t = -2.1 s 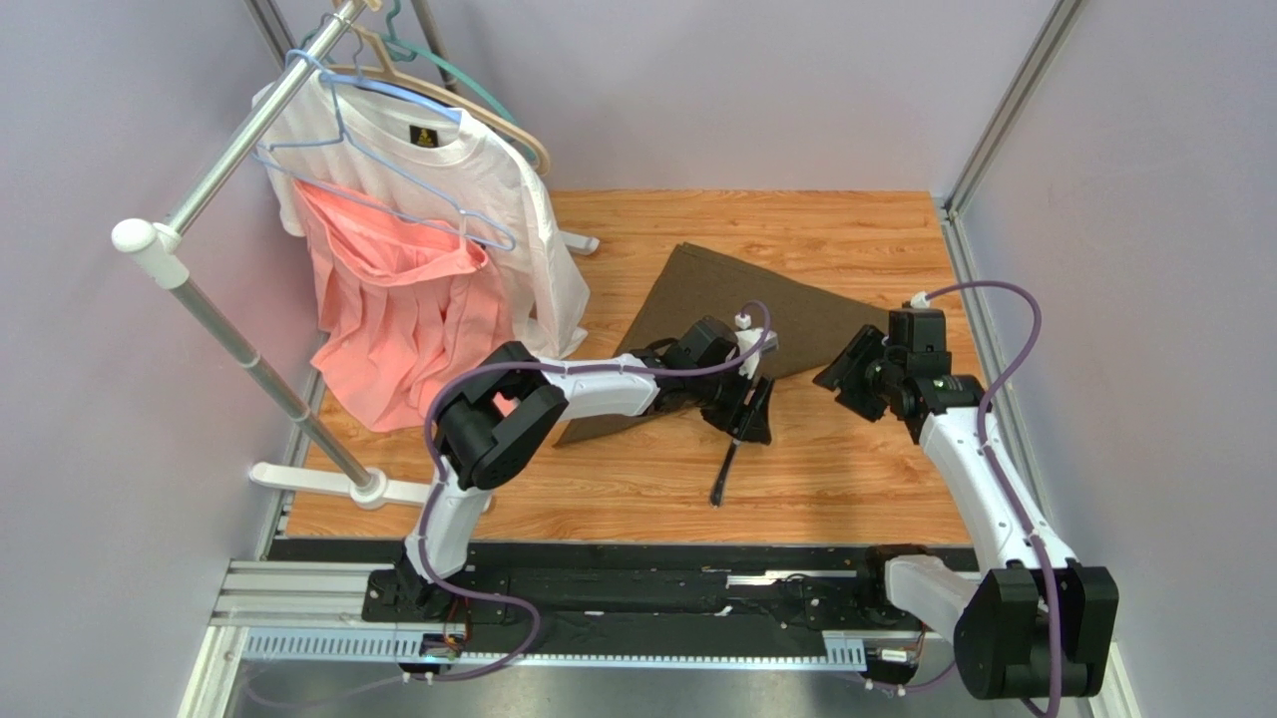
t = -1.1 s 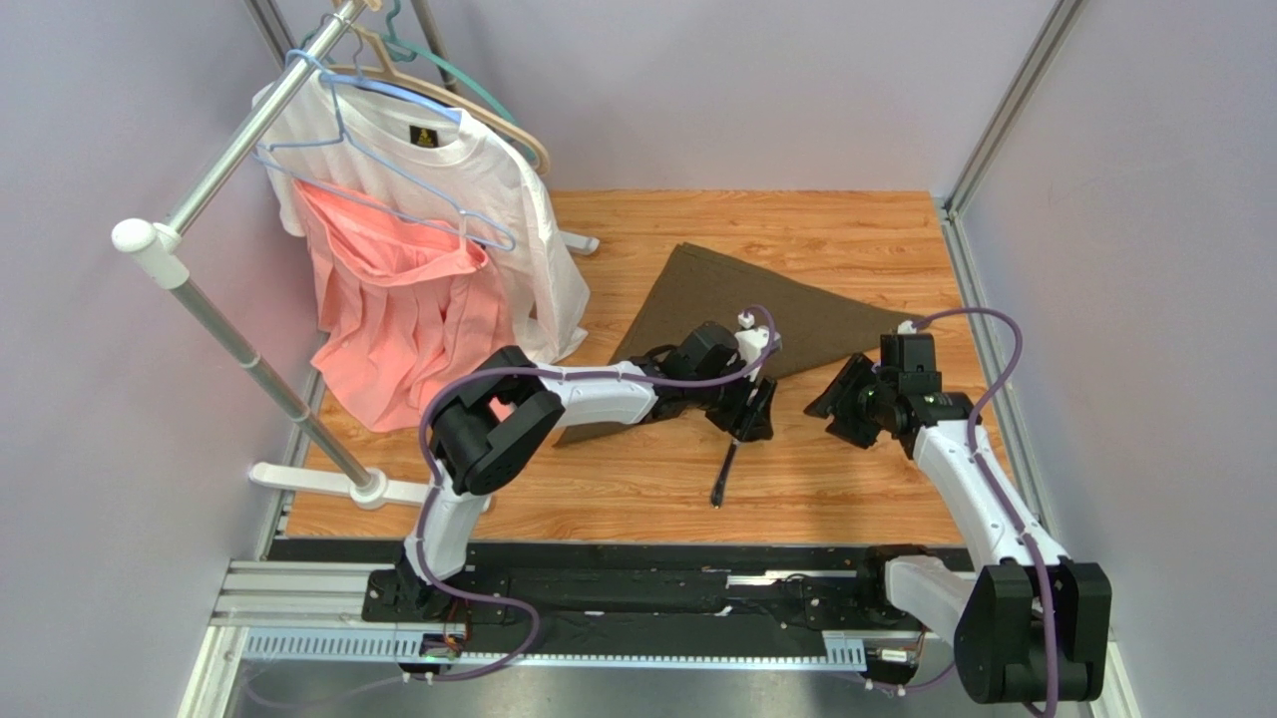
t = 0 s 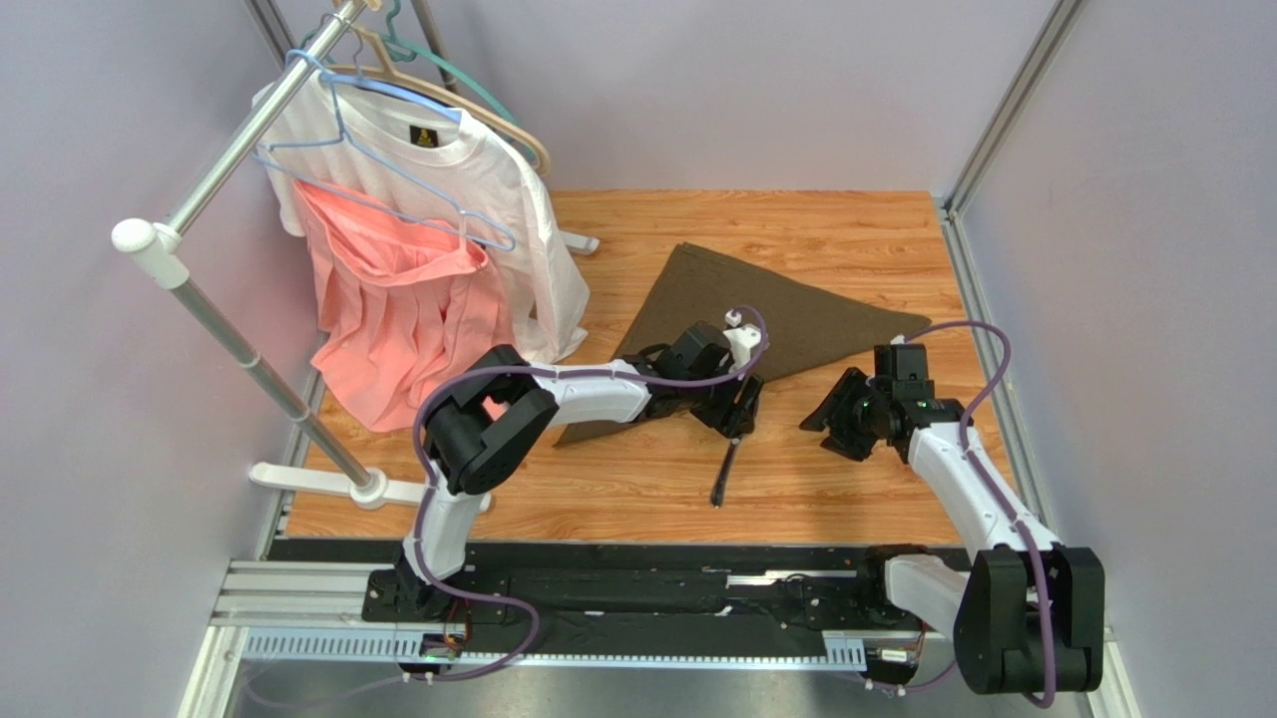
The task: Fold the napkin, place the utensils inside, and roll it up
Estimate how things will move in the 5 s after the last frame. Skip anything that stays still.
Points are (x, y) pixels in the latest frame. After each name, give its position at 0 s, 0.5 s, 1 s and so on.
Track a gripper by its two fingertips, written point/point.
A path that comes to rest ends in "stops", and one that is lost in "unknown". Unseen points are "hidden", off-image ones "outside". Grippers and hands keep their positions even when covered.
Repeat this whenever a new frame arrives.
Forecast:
silver table knife: (734, 441) (742, 447) (756, 468) (758, 484) (758, 495) stops
robot's left gripper: (730, 412)/(754, 429) (754, 429)/(775, 447) (768, 456)/(786, 475) (764, 476)/(779, 497) (755, 487)/(770, 510) (713, 456)/(737, 478) (621, 441)/(650, 446) (590, 416)/(620, 418) (592, 416)/(619, 418) (601, 407)/(628, 410) (586, 381)/(614, 384)
robot's right gripper: (803, 425)/(821, 441) (803, 433)/(821, 449) (803, 437)/(821, 453) (804, 435)/(822, 451) (804, 441)/(823, 455) (775, 450)/(796, 459) (734, 471)/(756, 469) (695, 479)/(717, 467) (680, 490)/(700, 473) (698, 498)/(719, 479) (704, 496)/(726, 479)

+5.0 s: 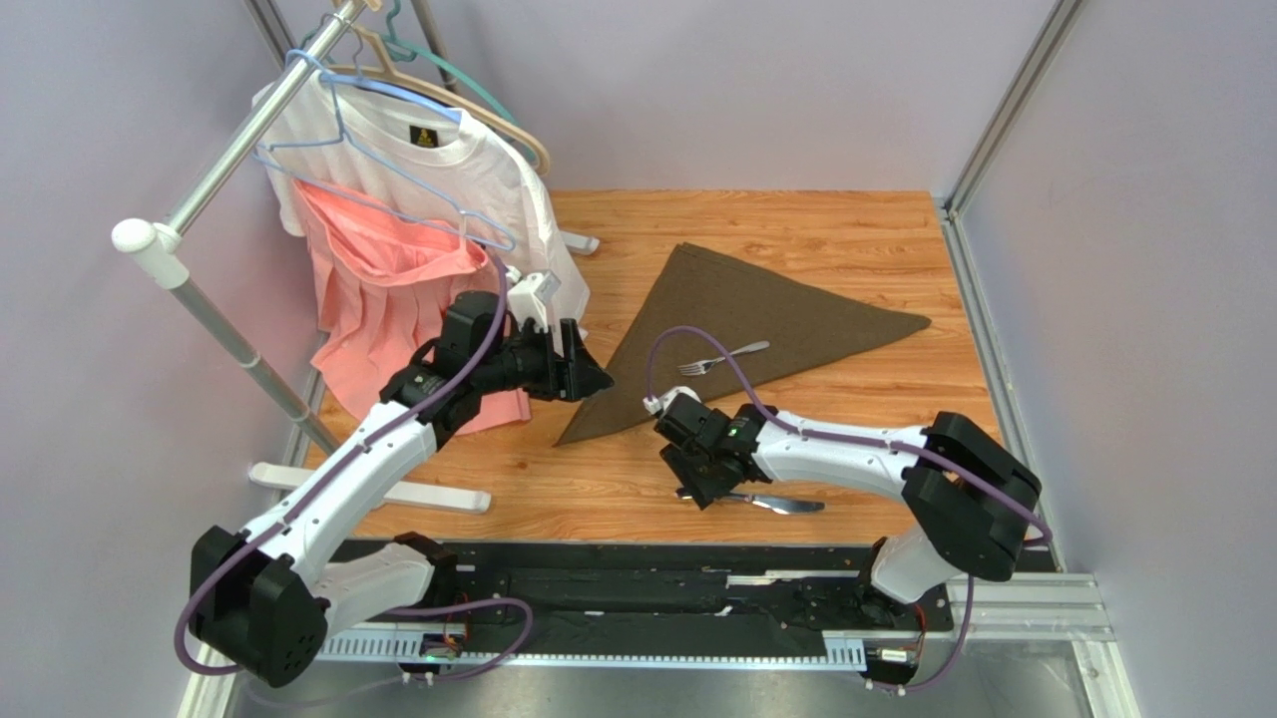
silver table knife: (752, 499) (746, 501) (740, 505) (740, 505) (739, 506) (727, 507) (706, 497) stops
robot's left gripper: (585, 378)/(613, 381) (573, 374)/(600, 377) (567, 373)/(594, 374) (564, 372)/(592, 375) (564, 373)/(591, 376) (562, 358)/(590, 363) stops
robot's right gripper: (702, 496)/(724, 479) (694, 506)/(715, 489) (665, 485)/(683, 472) (657, 477)/(678, 463) (678, 484)/(698, 470) (682, 474)/(690, 469) (666, 447)/(672, 443) (711, 507)/(741, 490) (705, 537)/(736, 519) (700, 547)/(730, 529) (721, 548)/(731, 541)

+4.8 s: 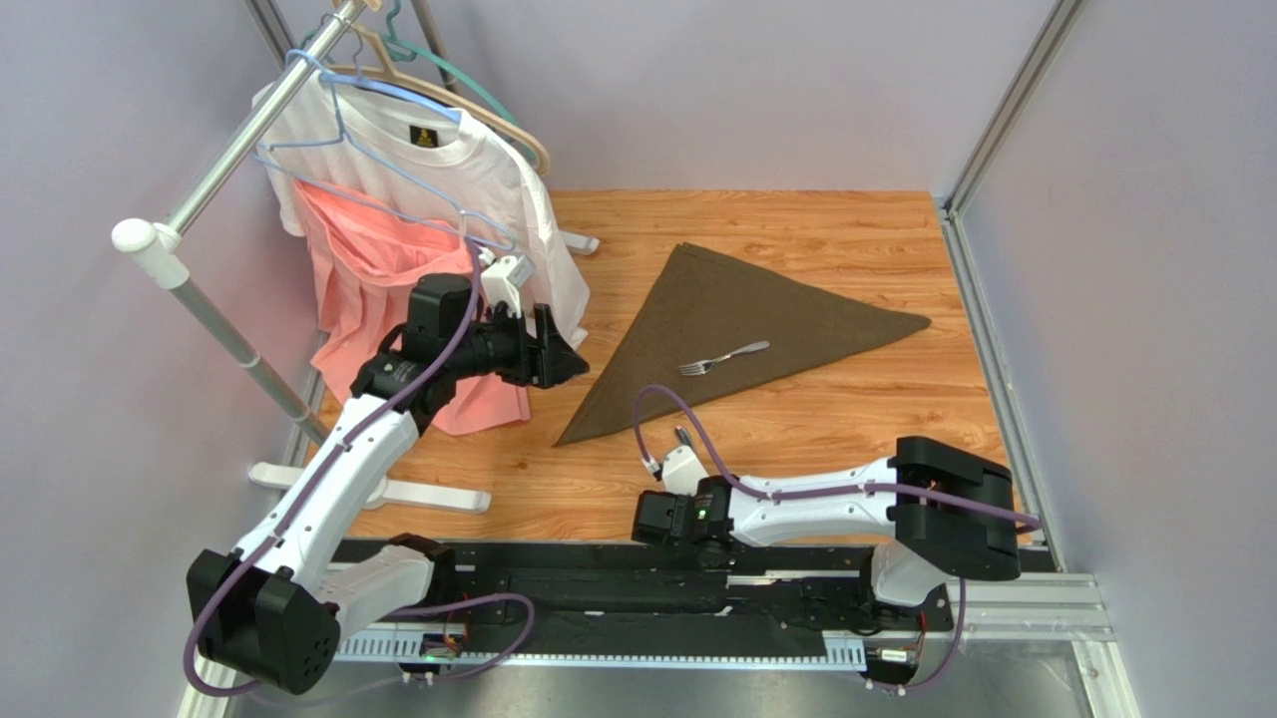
silver table knife: (704, 493) (701, 495) (699, 497) (698, 497) (698, 497) (698, 497) (695, 495) (703, 485) (723, 463) stops
robot's right gripper: (713, 548)/(730, 536) (722, 551)/(728, 546) (717, 541)/(732, 530) (717, 555)/(742, 536) (727, 546)/(741, 536) (730, 545)/(737, 539) (725, 538)/(725, 538) (727, 525)/(727, 525) (734, 483)/(734, 483) stops

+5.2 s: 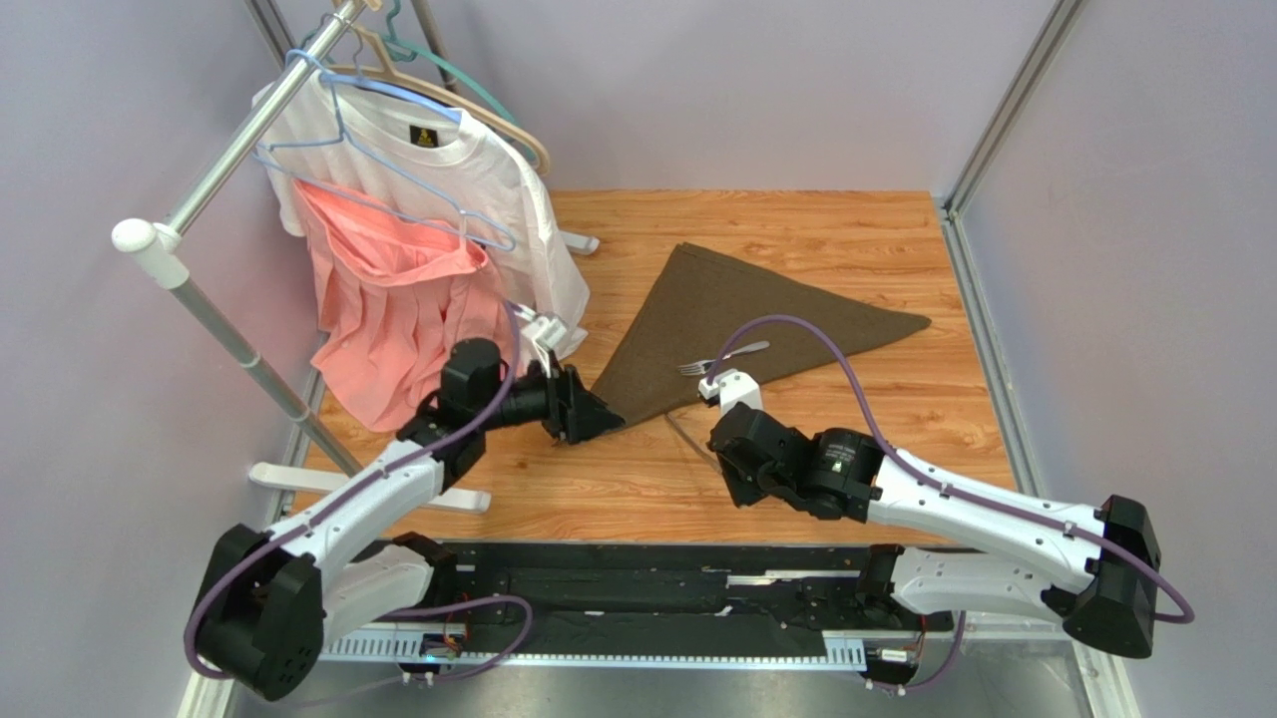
robot's left gripper: (606, 404)/(623, 417) (677, 409)/(678, 438) (712, 429)/(706, 458) (725, 443)/(719, 470) (730, 452)/(726, 471) (735, 461)/(731, 470) (735, 468)/(732, 473) (732, 472)/(731, 475) (730, 473)/(729, 474) (735, 468)/(731, 479) (729, 414)/(726, 429)

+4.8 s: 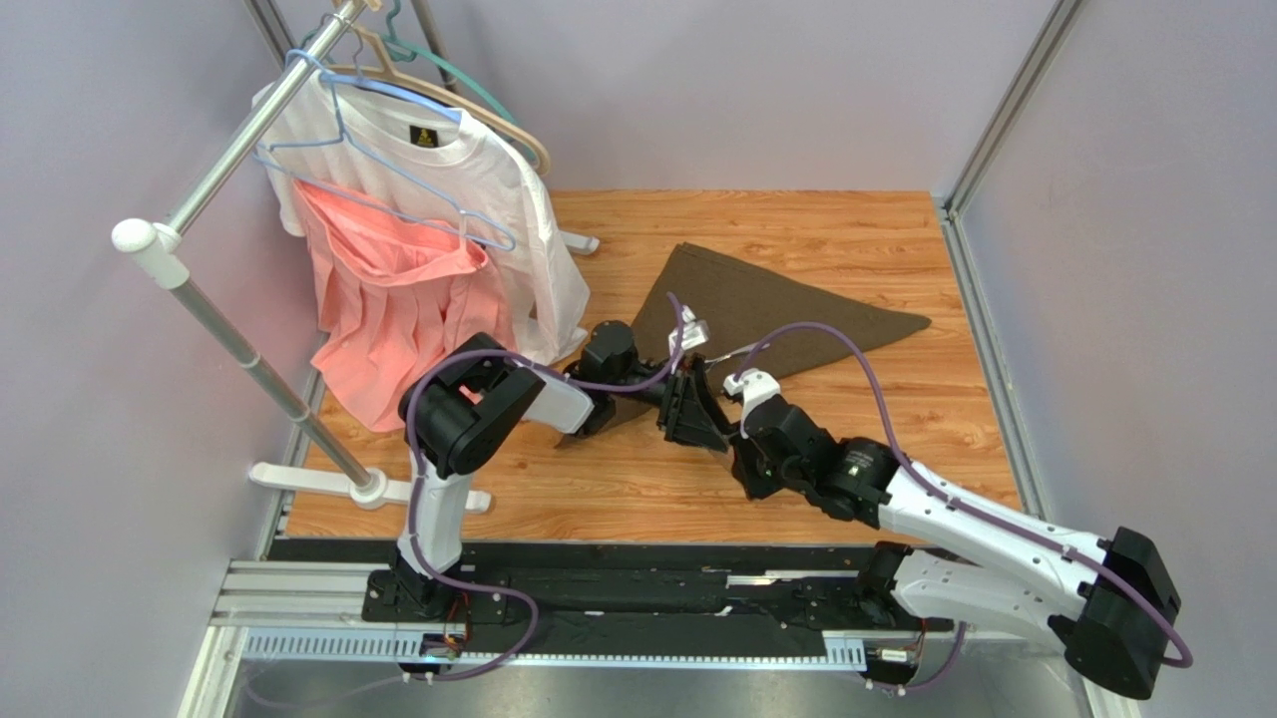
silver table knife: (714, 443) (726, 461) (728, 453) (728, 457) (728, 457) (728, 457) (722, 451) (712, 436) (706, 416) (703, 351) (681, 368)
robot's left gripper: (734, 431)/(730, 446) (725, 381)/(725, 400) (702, 414)/(711, 440) (690, 459)/(712, 456) (705, 478)/(720, 449) (712, 466)/(720, 432) (729, 453)/(734, 427) (738, 447)/(740, 441) (709, 413)/(711, 407) (714, 358)/(720, 358) (672, 381)/(676, 386)
robot's right gripper: (735, 472)/(735, 472) (745, 473)/(745, 473) (744, 464)/(744, 464) (743, 463)/(743, 463) (742, 463)/(742, 463) (740, 464)/(740, 464) (737, 466)/(737, 466) (739, 470)/(739, 470) (744, 457)/(751, 454) (778, 391)/(786, 390) (784, 381)/(792, 380)

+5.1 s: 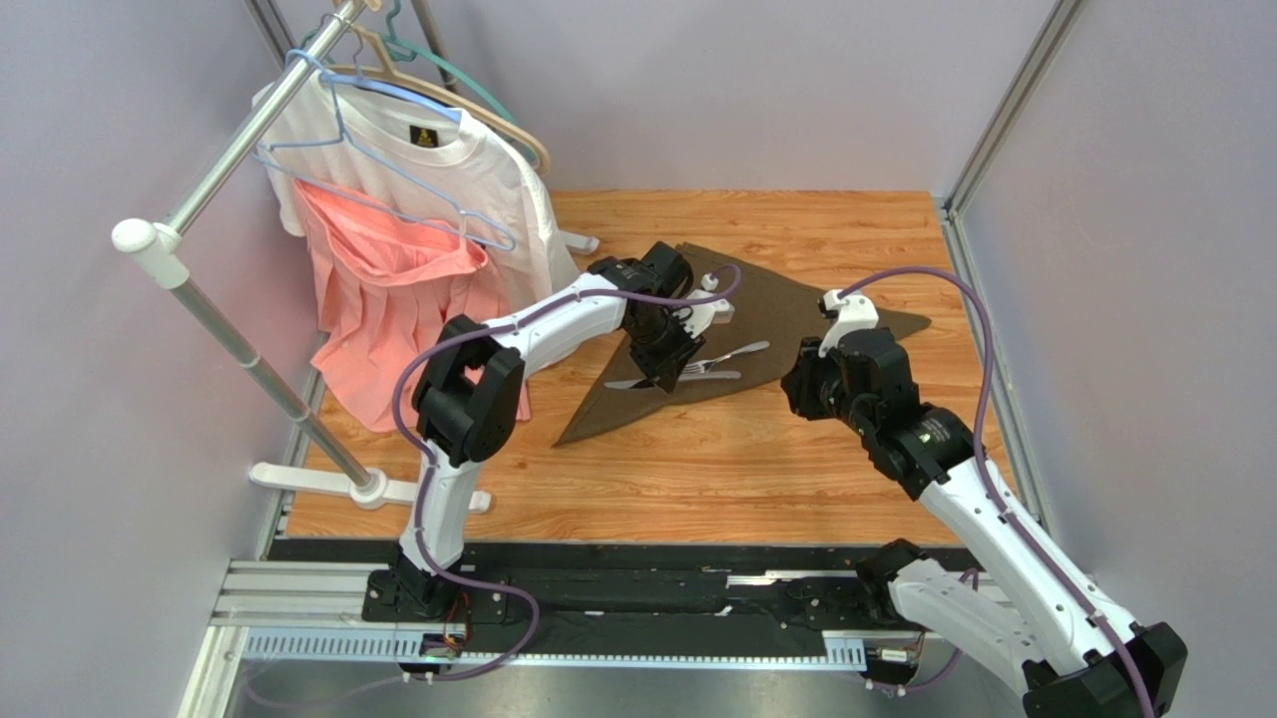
silver table knife: (672, 379) (690, 367) (714, 371) (722, 369) stops
robot's left gripper: (668, 386)/(673, 392) (688, 373)/(692, 378) (710, 377)/(715, 381) (719, 376)/(725, 380) (721, 377)/(727, 381) (722, 376)/(727, 380) (720, 369)/(735, 379) (692, 357)/(714, 374) (603, 351)/(632, 363) (621, 377)/(645, 382) (630, 383)/(651, 387)
robot's right gripper: (784, 382)/(793, 381) (780, 382)/(788, 381) (780, 382)/(788, 382) (779, 380)/(787, 380) (777, 381)/(785, 381) (775, 380)/(783, 379) (775, 381)/(783, 381) (773, 380)/(783, 380) (726, 377)/(736, 377) (700, 390)/(708, 390) (695, 384)/(703, 384)

